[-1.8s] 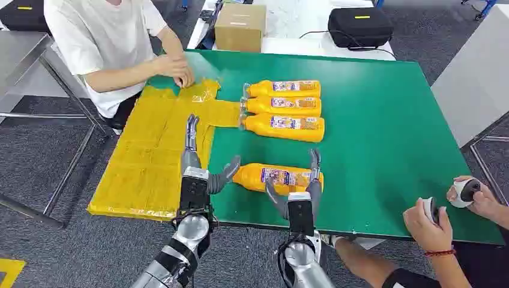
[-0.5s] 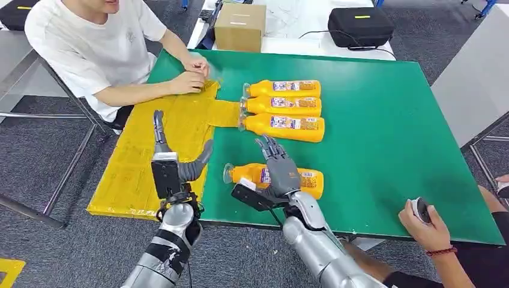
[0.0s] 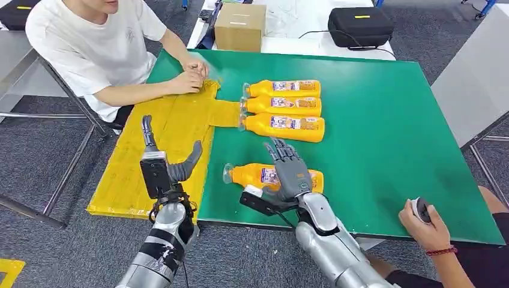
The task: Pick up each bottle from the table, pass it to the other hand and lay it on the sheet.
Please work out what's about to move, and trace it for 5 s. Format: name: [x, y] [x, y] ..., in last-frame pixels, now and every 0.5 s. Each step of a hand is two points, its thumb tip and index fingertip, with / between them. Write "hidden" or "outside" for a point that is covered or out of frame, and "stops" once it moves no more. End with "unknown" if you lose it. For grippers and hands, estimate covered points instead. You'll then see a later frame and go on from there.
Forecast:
orange detergent bottle: [275, 179] [275, 179] [275, 179] [275, 177] [280, 173] [285, 166] [269, 165] [277, 169] [261, 173] [220, 190] [209, 193]
left robot hand: [199, 142]/[148, 116] [195, 142]/[144, 117] [192, 142]/[142, 119] [193, 142]/[144, 118] [193, 143]/[144, 118] [192, 144]/[144, 119] [203, 150]/[161, 126] [235, 210]/[219, 159] [246, 233]/[232, 173] [244, 221]/[223, 168] [233, 215]/[217, 160]
right robot hand: [265, 189]/[266, 143] [276, 192]/[275, 146] [282, 200]/[285, 157] [282, 198]/[287, 157] [287, 192]/[293, 157] [292, 184]/[299, 157] [278, 192]/[286, 161] [272, 204]/[293, 169] [261, 204]/[278, 166] [243, 225]/[245, 176] [231, 227]/[234, 177]
human hand with red bracelet on the left: [431, 206]/[409, 200] [431, 208]/[409, 202] [431, 207]/[409, 201] [430, 206]/[409, 201] [436, 209]/[414, 203] [453, 224]/[430, 214] [493, 271]/[472, 251] outside outside outside outside

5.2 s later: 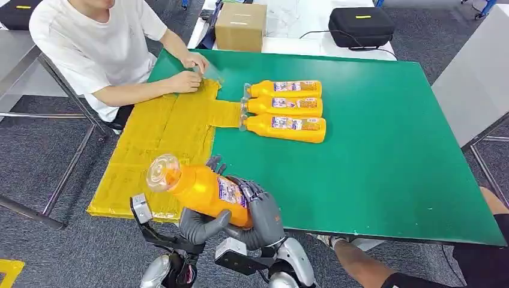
orange detergent bottle: [205, 193] [198, 191] [181, 183] [161, 162] [181, 148] [190, 158] [192, 162] [194, 163] [196, 164] [182, 156] [168, 118]
orange detergent bottle: [284, 127] [284, 127] [284, 127] [284, 127] [284, 127] [284, 127] [284, 127] [289, 131] [304, 154] [288, 185] [287, 185]
left robot hand: [228, 213]/[215, 158] [218, 213]/[205, 166] [205, 194]/[185, 158] [181, 171]/[143, 143] [189, 164]/[189, 131] [197, 171]/[201, 143] [198, 178]/[203, 142] [201, 172]/[200, 131] [200, 135]/[165, 91] [166, 124]/[105, 76] [166, 145]/[103, 93]
right robot hand: [226, 227]/[231, 177] [219, 233]/[233, 173] [237, 227]/[264, 172] [307, 223]/[333, 165] [297, 218]/[313, 160] [294, 217]/[305, 160] [296, 212]/[305, 158] [297, 210]/[307, 158] [289, 216]/[305, 164] [275, 222]/[299, 175] [301, 221]/[316, 176]
left hand of person in white shirt: [196, 72]/[200, 79] [196, 72]/[201, 78] [196, 72]/[201, 78] [187, 70]/[192, 76] [125, 87]/[131, 94] [108, 85]/[115, 93] [184, 92]/[195, 90] [265, 126]/[283, 112] [281, 158]/[303, 143] [248, 179]/[272, 167] [182, 120]/[193, 125]
right hand of person in white shirt: [193, 65]/[203, 69] [193, 64]/[203, 68] [193, 65]/[203, 69] [194, 64]/[203, 70] [142, 80]/[148, 86] [120, 99]/[125, 105] outside [122, 100]/[128, 106] [125, 100]/[130, 107] outside outside
human hand with red bracelet on the left: outside outside outside [448, 256]/[422, 245] [403, 219]/[383, 210] [396, 212]/[372, 207] [406, 215]/[379, 212] [442, 213]/[412, 198] [504, 251]/[460, 212] outside outside

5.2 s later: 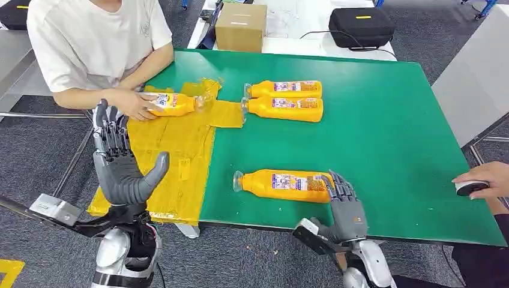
orange detergent bottle: [286, 185] [285, 182] [286, 175] [287, 167] [281, 164] [275, 163] [263, 170] [241, 180] [220, 178] [218, 178] [213, 169]
left robot hand: [165, 154]/[103, 100] [190, 152]/[134, 97] [194, 151]/[140, 97] [198, 150]/[146, 96] [210, 170]/[174, 125] [223, 189]/[200, 150] [237, 201]/[213, 158] [242, 202]/[214, 162] [249, 208]/[220, 162] [248, 207]/[223, 154] [238, 193]/[204, 155]
right robot hand: [312, 220]/[323, 177] [298, 201]/[305, 159] [294, 193]/[301, 158] [289, 185]/[297, 158] [286, 190]/[295, 160] [280, 196]/[291, 162] [269, 201]/[279, 165] [253, 209]/[258, 171] [235, 211]/[239, 169] [233, 211]/[237, 171] [218, 219]/[231, 166]
left hand of person in white shirt: [155, 96]/[162, 108] [162, 49]/[169, 57] [175, 52]/[182, 60] [187, 55]/[194, 63] stops
human hand with controller on the right: [471, 196]/[453, 181] [467, 207]/[449, 192] [477, 192]/[466, 176] [487, 177]/[484, 161] outside outside outside outside outside outside outside

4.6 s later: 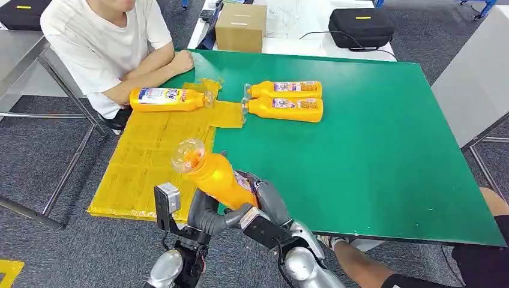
orange detergent bottle: [218, 178] [212, 167] [207, 161] [202, 155] [198, 147] [195, 147] [192, 155] [189, 163] [189, 163] [176, 150] [164, 132]
orange detergent bottle: [284, 108] [284, 108] [284, 108] [284, 108] [284, 108] [287, 123] [292, 147] [297, 171] [291, 179] stops
left robot hand: [248, 207]/[224, 153] [235, 189]/[199, 155] [229, 181]/[192, 150] [223, 172]/[185, 144] [211, 163]/[191, 132] [200, 165]/[198, 130] [193, 175]/[200, 137] [187, 185]/[202, 145] [198, 177]/[209, 135] [198, 147]/[187, 107] [198, 134]/[166, 96]
right robot hand: [233, 212]/[238, 172] [215, 220]/[230, 165] [232, 215]/[246, 157] [249, 210]/[262, 149] [268, 207]/[278, 145] [277, 204]/[284, 143] [278, 199]/[282, 140] [279, 194]/[281, 138] [282, 191]/[282, 136] [269, 200]/[273, 144] [267, 205]/[277, 152]
left hand of person in white shirt: [185, 52]/[192, 60] [185, 52]/[192, 60] [178, 46]/[185, 54] [171, 40]/[178, 49] [180, 28]/[187, 38] [206, 57]/[216, 63] [237, 114]/[250, 111] [267, 172]/[285, 160] [271, 154]/[298, 137] [191, 142]/[202, 144] [130, 123]/[131, 138]
human hand with red bracelet on the left: outside outside outside [409, 244]/[386, 246] [396, 232]/[375, 233] [399, 226]/[377, 225] [419, 229]/[392, 227] [438, 232]/[408, 228] [473, 230]/[445, 212] outside outside

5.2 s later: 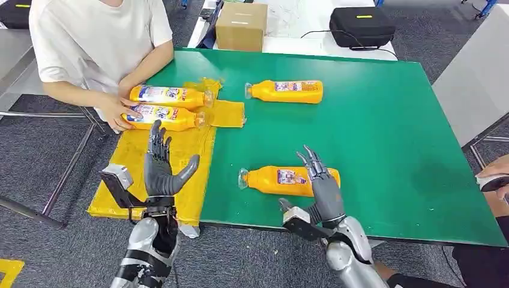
orange detergent bottle: [291, 181] [291, 181] [289, 174] [289, 171] [288, 168] [275, 163] [276, 146] [255, 148] [229, 158] [204, 167] [193, 177]
left robot hand: [196, 157]/[158, 121] [223, 170]/[185, 122] [226, 170]/[188, 123] [226, 172]/[190, 123] [227, 173]/[192, 124] [227, 176]/[207, 135] [225, 193]/[203, 143] [220, 202]/[192, 136] [225, 203]/[196, 141] [231, 204]/[199, 146] [220, 204]/[199, 144]
right robot hand: [282, 200]/[298, 153] [301, 200]/[312, 153] [305, 189]/[313, 152] [305, 187]/[311, 155] [305, 185]/[309, 158] [293, 193]/[303, 162] [281, 185]/[300, 152] [262, 186]/[282, 150] [245, 200]/[260, 154] [227, 215]/[239, 158] [213, 220]/[220, 167]
left hand of person in white shirt: [135, 103]/[142, 116] [150, 49]/[157, 58] [187, 52]/[194, 60] [188, 55]/[195, 63] stops
human hand with controller on the right: [499, 195]/[477, 176] [488, 204]/[466, 189] [484, 204]/[468, 188] [493, 197]/[475, 183] [503, 189]/[482, 179] [489, 203]/[483, 185] [502, 251]/[488, 235] outside outside outside outside

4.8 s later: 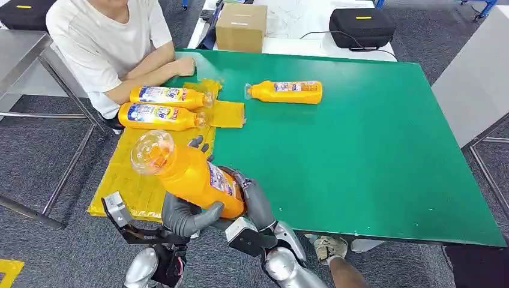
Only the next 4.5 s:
orange detergent bottle: [193, 177] [192, 177] [206, 171] [200, 165] [194, 159] [188, 153] [186, 157] [184, 161] [180, 161] [176, 161]
orange detergent bottle: [285, 91] [285, 91] [285, 91] [288, 92] [291, 93] [293, 93] [290, 143] [287, 182] [284, 182] [282, 182]
left robot hand: [221, 205]/[199, 138] [217, 201]/[198, 154] [228, 194]/[193, 155] [217, 184]/[194, 149] [205, 173]/[195, 143] [193, 162]/[196, 138] [190, 173]/[196, 140] [189, 177]/[194, 136] [198, 152]/[188, 103] [207, 127]/[181, 69]
right robot hand: [215, 221]/[222, 167] [212, 218]/[217, 166] [208, 221]/[224, 160] [225, 221]/[232, 167] [241, 221]/[240, 174] [257, 221]/[248, 181] [261, 220]/[252, 181] [264, 220]/[257, 182] [265, 223]/[264, 183] [266, 226]/[271, 184]
left hand of person in white shirt: [188, 58]/[195, 65] [188, 53]/[195, 60] [188, 57]/[195, 64] [217, 71]/[230, 72] [247, 85]/[264, 80] [276, 99]/[299, 88] [266, 145]/[292, 137] [248, 178]/[273, 175] [196, 163]/[209, 170] [145, 149]/[144, 166]
human hand with red bracelet on the left: outside outside outside outside outside [408, 257]/[385, 254] [438, 253]/[410, 248] [463, 250]/[429, 244] outside outside

